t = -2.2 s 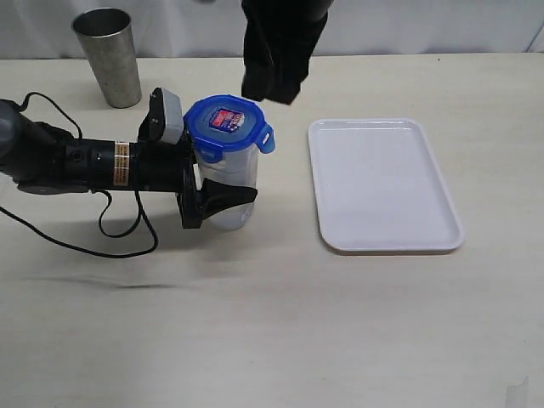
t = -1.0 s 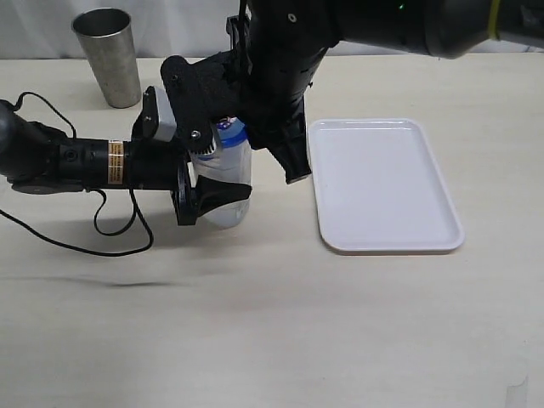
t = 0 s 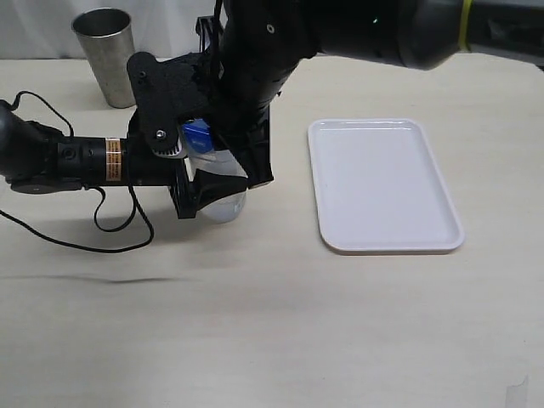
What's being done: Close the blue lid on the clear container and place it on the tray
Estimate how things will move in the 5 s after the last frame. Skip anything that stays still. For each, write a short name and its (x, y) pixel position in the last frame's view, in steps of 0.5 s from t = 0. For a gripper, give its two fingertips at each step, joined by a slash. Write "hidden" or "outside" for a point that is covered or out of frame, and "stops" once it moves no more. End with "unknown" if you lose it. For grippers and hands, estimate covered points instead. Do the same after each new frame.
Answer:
clear container with blue lid: (212, 155) (220, 158) (224, 160) (228, 162) (226, 162) (224, 162) (218, 159) (216, 159) (218, 159) (229, 168) (246, 183)
robot's left gripper: (238, 147)/(251, 185) (244, 152)/(255, 192) (248, 151)/(257, 192) (248, 152)/(258, 193) (250, 153)/(259, 195) (247, 155)/(257, 196) (244, 153)/(254, 193) (242, 153)/(252, 193) (243, 152)/(252, 194) (245, 146)/(250, 196) (276, 187)/(260, 241)
robot's right gripper: (222, 154)/(212, 125) (242, 164)/(227, 122) (242, 154)/(227, 103) (262, 143)/(244, 103) (270, 149)/(251, 112) (265, 154)/(247, 123) (253, 160)/(240, 135) (243, 164)/(231, 139) (238, 168)/(231, 133) (239, 53)/(263, 19) (249, 118)/(248, 84)

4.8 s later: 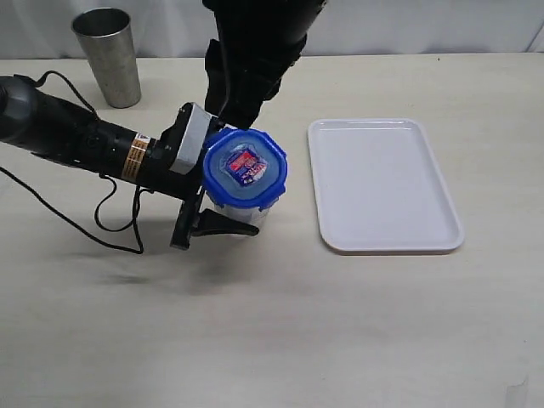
clear container with blue lid: (244, 181) (249, 185) (249, 184) (242, 183) (218, 163) (225, 155) (227, 153) (231, 154) (236, 155) stops
robot's left gripper: (273, 178)/(261, 233) (276, 187)/(261, 240) (276, 187)/(261, 240) (273, 184)/(259, 237) (248, 161)/(240, 212) (249, 150)/(250, 193) (250, 140)/(259, 175) (254, 146)/(261, 186) (257, 143)/(266, 180) (245, 145)/(253, 188) (250, 139)/(261, 182)
robot's right gripper: (215, 118)/(224, 85) (233, 146)/(228, 113) (247, 145)/(238, 113) (233, 168)/(226, 127) (231, 177)/(219, 136) (227, 140)/(226, 99) (207, 99)/(210, 93) (226, 105)/(229, 102) (229, 111)/(231, 108) stops

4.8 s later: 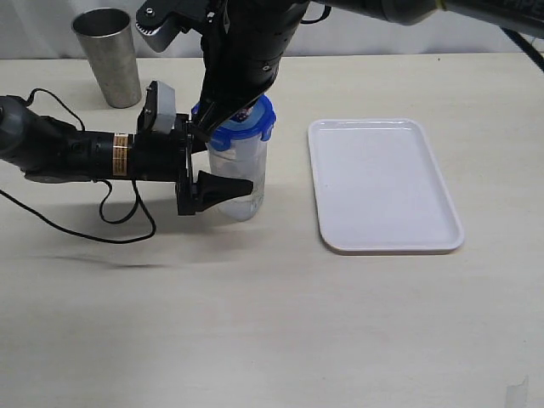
clear container with blue lid: (237, 155) (237, 154) (237, 154) (236, 154) (236, 155) (229, 168) (255, 181) (252, 180) (247, 183) (243, 190) (243, 194)
robot's left gripper: (246, 143)/(255, 187) (252, 143)/(261, 181) (251, 146)/(261, 181) (253, 147)/(262, 183) (254, 148)/(262, 185) (256, 162)/(248, 214) (274, 175)/(260, 229) (275, 175)/(260, 230) (258, 171)/(243, 225) (254, 175)/(238, 229) (256, 178)/(239, 234)
robot's right gripper: (226, 112)/(228, 109) (226, 113)/(228, 110) (226, 113)/(228, 109) (231, 122)/(232, 118) (235, 128)/(235, 124) (230, 135)/(235, 95) (238, 153)/(236, 113) (247, 172)/(236, 134) (248, 179)/(236, 142) (252, 190)/(239, 153) (250, 190)/(238, 159)

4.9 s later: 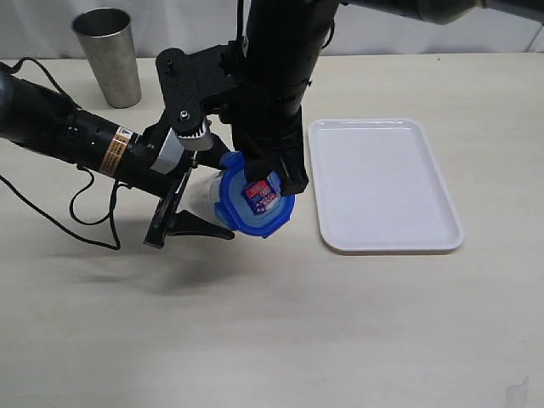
clear container with blue lid: (244, 194) (242, 194) (240, 194) (239, 173) (236, 174) (236, 175) (237, 185) (245, 194) (248, 185) (248, 170) (247, 155)
robot's left gripper: (256, 178)/(239, 233) (254, 175)/(237, 232) (255, 175)/(240, 231) (259, 161)/(249, 214) (259, 161)/(249, 215) (260, 162)/(250, 216) (258, 176)/(241, 232) (266, 177)/(249, 233) (265, 172)/(250, 227) (260, 116)/(272, 157) (256, 117)/(272, 151)
robot's right gripper: (250, 190)/(237, 159) (253, 196)/(239, 167) (255, 192)/(239, 164) (239, 169)/(227, 139) (234, 177)/(216, 145) (233, 172)/(224, 158) (234, 198)/(226, 185) (223, 198)/(217, 185) (226, 98)/(228, 92) (285, 70)/(315, 62) (275, 95)/(306, 84)

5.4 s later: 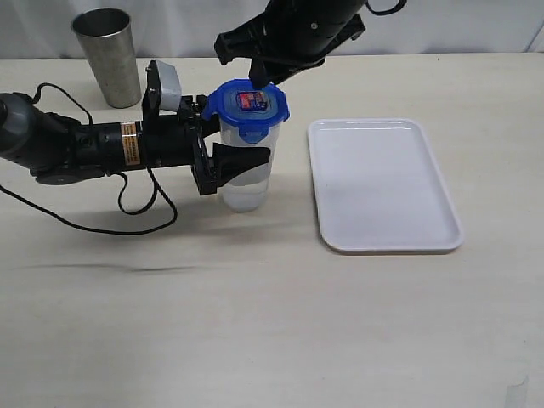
clear container with blue lid: (246, 143) (244, 145) (246, 146) (242, 147) (243, 147) (244, 148) (240, 146) (236, 147) (232, 149) (228, 150) (237, 158)
robot's left gripper: (257, 119)/(273, 154) (253, 122)/(267, 159) (248, 144)/(258, 193) (257, 141)/(269, 192) (253, 133)/(266, 182) (255, 138)/(267, 178) (249, 141)/(259, 180) (252, 142)/(262, 180) (246, 133)/(256, 171) (234, 133)/(243, 170) (244, 151)/(253, 188)
robot's right gripper: (250, 87)/(269, 83) (243, 106)/(252, 104) (248, 108)/(256, 105) (244, 112)/(251, 108) (245, 112)/(253, 108) (247, 113)/(254, 109) (232, 58)/(264, 48) (193, 117)/(223, 103) (218, 83)/(248, 67) (226, 94)/(254, 78) (258, 114)/(283, 96)

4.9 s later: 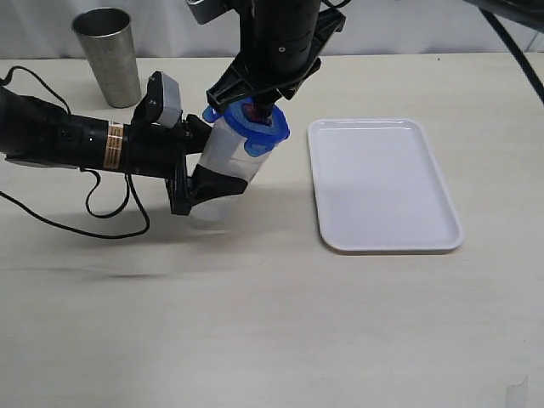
robot's left gripper: (240, 148)/(248, 186) (247, 152)/(256, 189) (247, 152)/(256, 188) (247, 150)/(257, 187) (246, 148)/(256, 183) (244, 146)/(255, 182) (250, 146)/(259, 185) (250, 146)/(259, 185) (251, 143)/(260, 181) stops
robot's right gripper: (257, 114)/(283, 95) (251, 93)/(278, 76) (211, 99)/(242, 87) (221, 123)/(251, 109) (218, 135)/(243, 117) (224, 135)/(244, 116) (196, 105)/(215, 89) (291, 36)/(303, 25) outside outside outside

